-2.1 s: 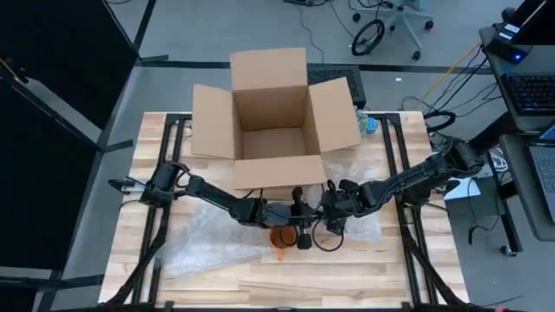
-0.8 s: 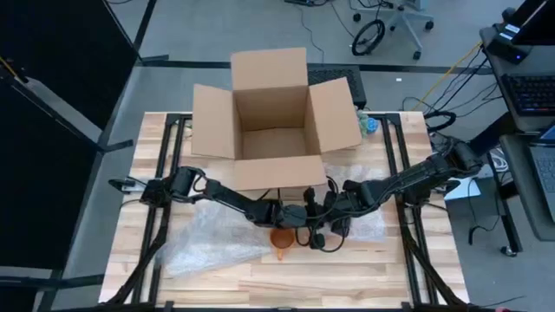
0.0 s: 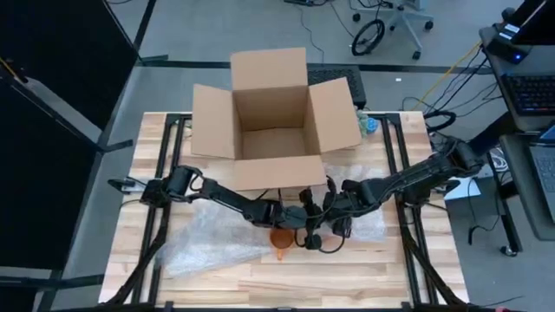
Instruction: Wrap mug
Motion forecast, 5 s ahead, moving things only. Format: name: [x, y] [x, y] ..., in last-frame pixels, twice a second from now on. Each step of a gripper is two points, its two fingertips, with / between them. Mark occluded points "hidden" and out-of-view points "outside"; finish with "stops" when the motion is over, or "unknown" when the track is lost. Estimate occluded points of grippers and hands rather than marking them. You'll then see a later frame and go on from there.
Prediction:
left gripper: [331, 214]/[332, 218] [331, 214]/[332, 218] [332, 214]/[333, 218] [333, 214]/[334, 218] [334, 213]/[335, 217] [334, 212]/[334, 216] [333, 212]/[334, 216] [334, 214]/[335, 219] [335, 218]/[335, 227] stops
right gripper: [323, 210]/[323, 215] [319, 205]/[320, 211] [322, 209]/[322, 214] [324, 211]/[325, 216] [323, 209]/[323, 216] [323, 206]/[323, 215] [327, 206]/[326, 215] [329, 210]/[328, 218] [330, 214]/[330, 218] [334, 212]/[333, 217] [338, 205]/[338, 210]

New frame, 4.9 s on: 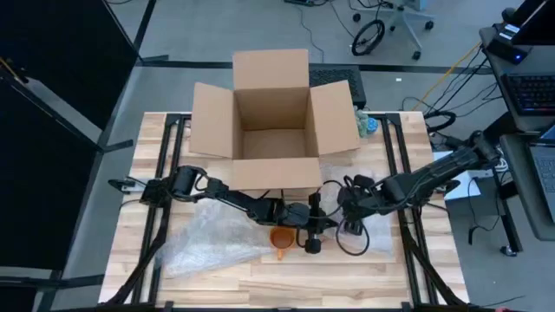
pink mug: [346, 224] [347, 226] [348, 230] [349, 232] [349, 234] [348, 235] [348, 236] [346, 238] [345, 240] stops
bubble wrap sheet: [356, 210] [356, 213] [358, 223] [360, 234] [361, 241] [360, 242] [361, 242] [361, 243] stops
right gripper: [338, 205]/[337, 210] [339, 205]/[338, 210] [338, 206]/[338, 210] [339, 207]/[338, 211] [338, 209]/[338, 213] [334, 214]/[333, 219] [333, 216]/[332, 221] [336, 215]/[334, 223] [340, 213]/[337, 225] [343, 211]/[340, 228] [340, 215]/[337, 231]

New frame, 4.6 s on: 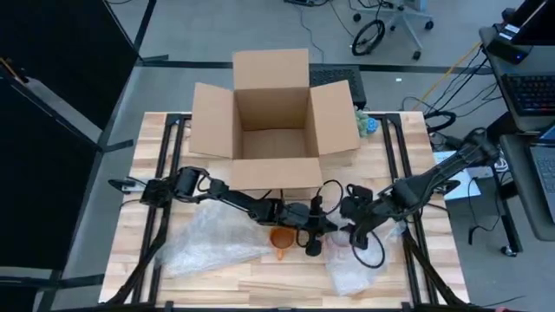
right gripper: [344, 211]/[341, 229] [338, 217]/[336, 232] [333, 223]/[332, 235] [331, 226]/[331, 235] [330, 229]/[330, 236] [330, 231]/[330, 236] [330, 229]/[330, 236] [331, 226]/[330, 234] stops

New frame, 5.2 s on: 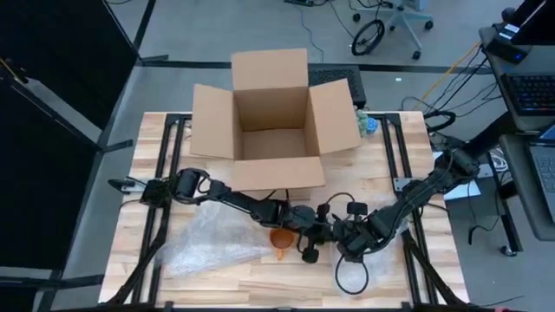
left gripper: [338, 233]/[336, 238] [343, 224]/[343, 229] [345, 225]/[344, 229] [346, 225]/[345, 228] [346, 224]/[345, 227] [345, 223]/[344, 226] [344, 222]/[343, 226] [343, 222]/[342, 225] [343, 218]/[342, 222] [343, 209]/[344, 213] [343, 205]/[344, 209]
right gripper: [332, 224]/[331, 233] [332, 224]/[330, 233] [336, 221]/[334, 233] [354, 218]/[351, 235] [371, 224]/[368, 244] [378, 235]/[376, 254] [371, 234]/[367, 244] [367, 229]/[364, 234] [371, 222]/[368, 229] [370, 220]/[364, 231] [360, 220]/[355, 231]

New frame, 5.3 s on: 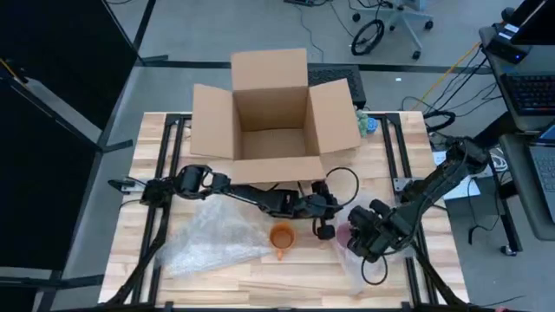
bubble wrap sheet: [363, 239] [363, 238] [364, 236] [364, 234] [363, 233] [364, 234] [368, 235] [366, 232] [364, 228] [366, 231] [368, 233]
left gripper: [343, 205]/[343, 209] [345, 215]/[345, 219] [341, 223]/[340, 227] [338, 230]/[337, 234] [341, 233]/[340, 237] [343, 238]/[343, 242] stops
right gripper: [352, 221]/[349, 231] [349, 223]/[347, 231] [344, 225]/[343, 231] [340, 227]/[339, 231] [339, 227]/[338, 231] [338, 226]/[337, 231] [346, 219]/[344, 236] [344, 223]/[343, 247] [337, 233]/[335, 247] [344, 222]/[343, 248] [353, 212]/[352, 239]

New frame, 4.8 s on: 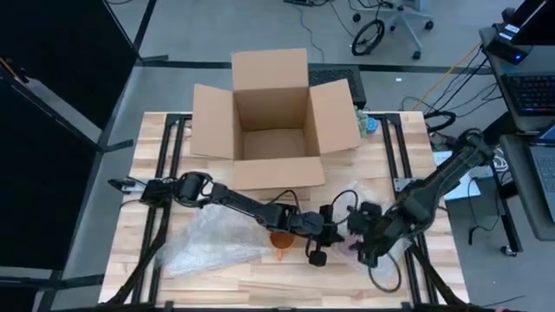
right gripper: [349, 215]/[349, 248] [361, 207]/[358, 225] [352, 220]/[351, 229] [355, 218]/[352, 228] [358, 202]/[357, 211] [354, 192]/[353, 200] [352, 204]/[351, 211] [350, 224]/[348, 230] [347, 232]/[345, 237] [343, 230]/[341, 236] [340, 230]/[339, 235]

